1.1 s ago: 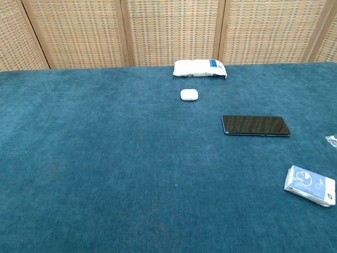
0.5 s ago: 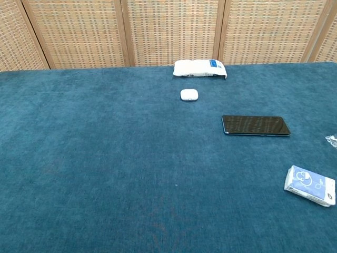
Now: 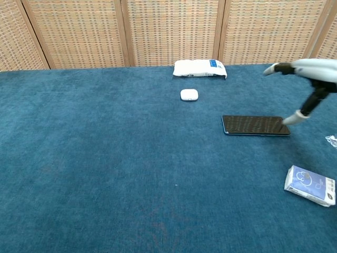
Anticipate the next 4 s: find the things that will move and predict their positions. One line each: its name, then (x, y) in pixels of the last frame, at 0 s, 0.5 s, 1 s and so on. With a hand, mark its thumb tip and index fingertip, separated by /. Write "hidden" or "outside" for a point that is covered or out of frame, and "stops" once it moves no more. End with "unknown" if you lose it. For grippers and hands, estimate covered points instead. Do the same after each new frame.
black smartphone with blue back: (256, 125) (256, 125) (256, 125) (256, 124) (255, 125) (255, 125) (249, 123) (240, 115) (232, 106)
five-fingered robot hand: (283, 123)/(264, 74) (247, 130)/(241, 107) (242, 132)/(237, 110) (239, 134)/(235, 112) (236, 135)/(232, 113) (235, 136)/(231, 114) (231, 134)/(226, 111) (229, 120)/(226, 95) (230, 102)/(233, 74)

